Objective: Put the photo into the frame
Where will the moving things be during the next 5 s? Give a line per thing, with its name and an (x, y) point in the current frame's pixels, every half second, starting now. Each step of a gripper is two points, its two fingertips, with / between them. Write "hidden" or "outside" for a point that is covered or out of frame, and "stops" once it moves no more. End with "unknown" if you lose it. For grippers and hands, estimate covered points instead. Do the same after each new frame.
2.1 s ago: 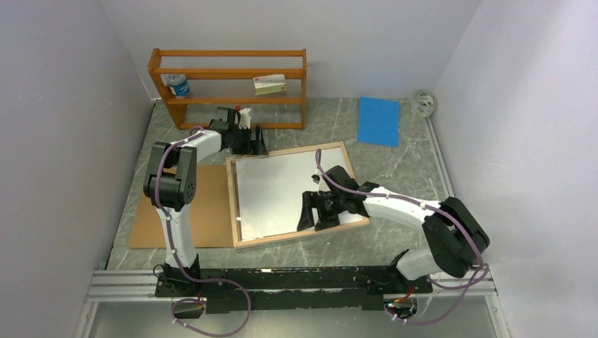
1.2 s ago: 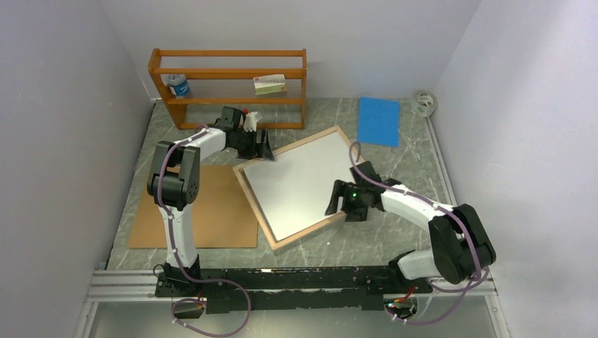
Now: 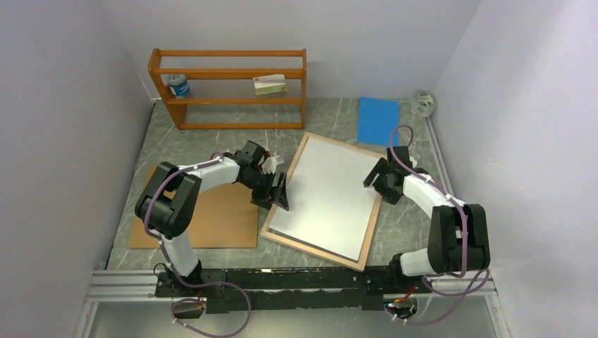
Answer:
robot's left gripper: (272, 209)/(288, 209) (273, 210)/(290, 210) (270, 210)/(289, 211) (272, 201)/(290, 202) (271, 204)/(289, 205) (268, 203)/(288, 202) (224, 177)/(247, 171) (155, 166)/(176, 153) (141, 172)/(162, 160) (146, 176)/(166, 163) (148, 175)/(166, 162)
robot's right gripper: (366, 185)/(382, 197) (361, 169)/(377, 180) (370, 163)/(389, 176) (370, 176)/(388, 190) (357, 168)/(373, 179) (355, 154)/(370, 164) (340, 142)/(358, 152) (271, 160)/(288, 167) (241, 169)/(260, 176) (247, 177)/(266, 183) (243, 174)/(260, 180)

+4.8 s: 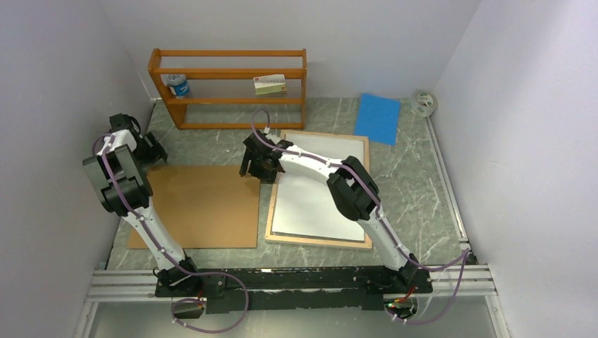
brown backing board: (199, 205) (200, 201) (222, 201) (245, 201) (249, 204) (249, 204) (249, 204) (250, 201) (251, 194) (249, 179) (245, 162)
robot's left gripper: (147, 175)/(166, 162) (148, 175)/(167, 162) (169, 167)/(183, 153) (196, 168)/(209, 154) (190, 173)/(207, 159) (173, 165)/(192, 152) (174, 163)/(193, 150) (172, 166)/(191, 152) (171, 165)/(190, 151) (170, 155)/(188, 140) (158, 149)/(176, 131)
robot's right gripper: (242, 176)/(260, 182) (242, 162)/(258, 170) (259, 157)/(272, 164) (292, 172)/(306, 178) (298, 168)/(321, 167) (239, 224)/(250, 202) (248, 252)/(249, 229) (251, 241)/(252, 227) (253, 228)/(253, 228) (250, 209)/(250, 208) (243, 174)/(243, 173)

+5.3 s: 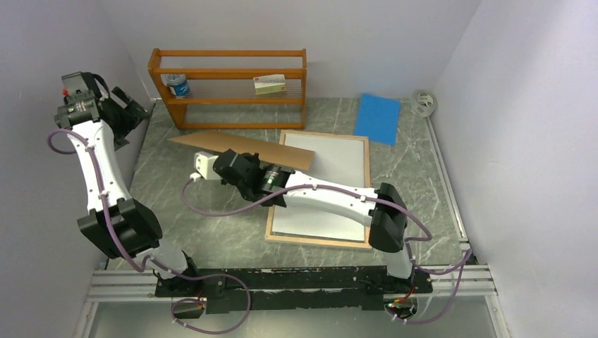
brown backing board: (243, 149) (250, 153) (256, 156) (268, 164) (291, 182) (292, 176) (288, 162) (286, 153) (287, 145) (292, 158) (307, 171)
robot's left gripper: (129, 140)/(148, 119) (127, 137)/(145, 114) (136, 147)/(153, 124) (153, 165)/(167, 142) (196, 178)/(205, 158) (233, 195)/(241, 177) (247, 170)/(247, 164) (243, 154)/(243, 154) (241, 139)/(241, 139) (245, 145)/(245, 137) (238, 170)/(247, 157)
robot's right gripper: (245, 154)/(245, 154) (248, 131)/(249, 131) (257, 145)/(257, 144) (279, 146)/(279, 146) (308, 151)/(309, 151) (319, 147)/(319, 147) (326, 137)/(326, 137) (332, 132)/(334, 135) (328, 130)/(328, 131) (325, 139)/(325, 140) (338, 164)/(339, 164)

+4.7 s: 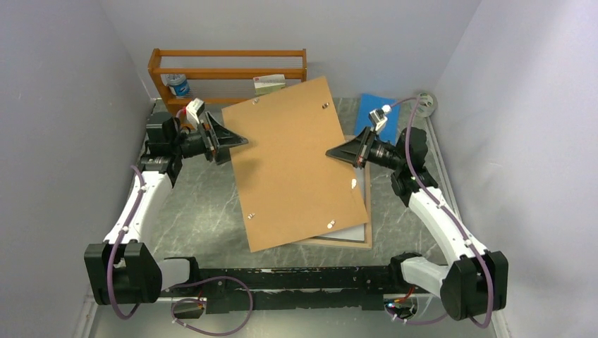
brown backing board: (293, 165) (314, 174) (330, 183) (328, 183) (325, 182) (324, 182) (323, 181) (322, 183) (322, 185) stops
robot's left gripper: (243, 152)/(247, 141) (239, 179)/(249, 167) (258, 192)/(268, 183) (265, 192)/(272, 188) (268, 195)/(273, 192) (270, 195)/(274, 193) (271, 195)/(274, 193) (271, 195)/(274, 193) (269, 196)/(279, 190) (267, 194)/(278, 187) (266, 191)/(277, 185)
robot's right gripper: (327, 152)/(327, 152) (346, 168)/(346, 168) (357, 176)/(357, 176) (356, 174)/(356, 174) (352, 172)/(352, 173) (352, 167)/(352, 168) (350, 172)/(350, 172) (349, 176)/(350, 178) (346, 181)/(361, 194) (363, 185)/(375, 194) (366, 196)/(372, 200)

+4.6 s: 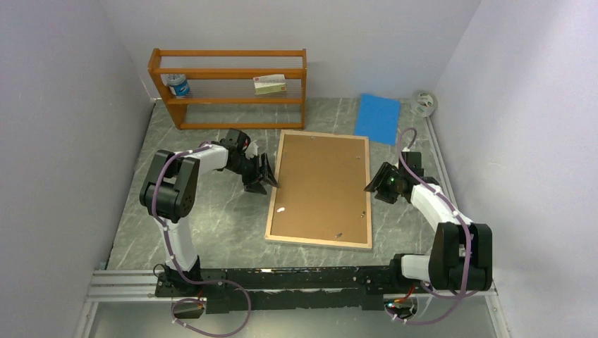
wooden picture frame: (321, 188) (320, 188) (318, 188) (309, 189) (297, 192) stops
brown backing board: (321, 188) (320, 188) (318, 188) (309, 189) (297, 192) stops
robot's left gripper: (266, 192)/(278, 186) (266, 191)/(277, 185) (267, 191)/(276, 186) (261, 193)/(266, 190) (246, 203)/(255, 199) (247, 204)/(253, 201) (243, 203)/(256, 198) (244, 197)/(255, 193) stops
robot's right gripper: (366, 189)/(376, 195) (365, 197)/(371, 200) (361, 196)/(368, 200) (347, 199)/(357, 203) (334, 195)/(348, 199) (336, 188)/(352, 193) (330, 163)/(348, 168) (331, 162)/(349, 167) (331, 161)/(349, 168) (333, 160)/(347, 167) (339, 164)/(346, 166)

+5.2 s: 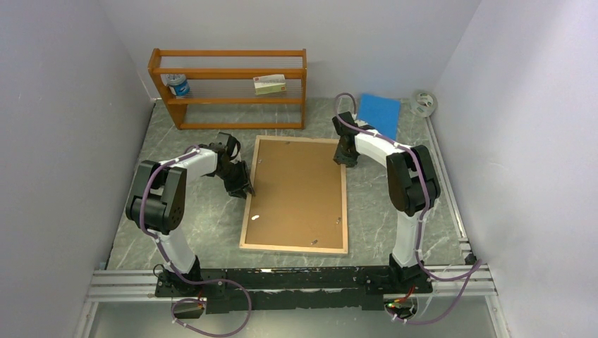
robot's left gripper: (248, 198)/(255, 195) (247, 198)/(258, 193) (247, 198)/(261, 191) (247, 199)/(261, 191) (247, 199)/(261, 191) (247, 199)/(261, 191) (244, 202)/(255, 196) (251, 207)/(255, 205) (259, 209)/(262, 208) stops
robot's right gripper: (340, 163)/(346, 165) (334, 159)/(353, 165) (331, 209)/(353, 214) (336, 220)/(352, 224) (339, 218)/(348, 220) (341, 219)/(348, 220) (323, 198)/(334, 200) (280, 201)/(288, 202) (272, 217)/(279, 218) (265, 225)/(271, 225) (261, 224)/(268, 224)

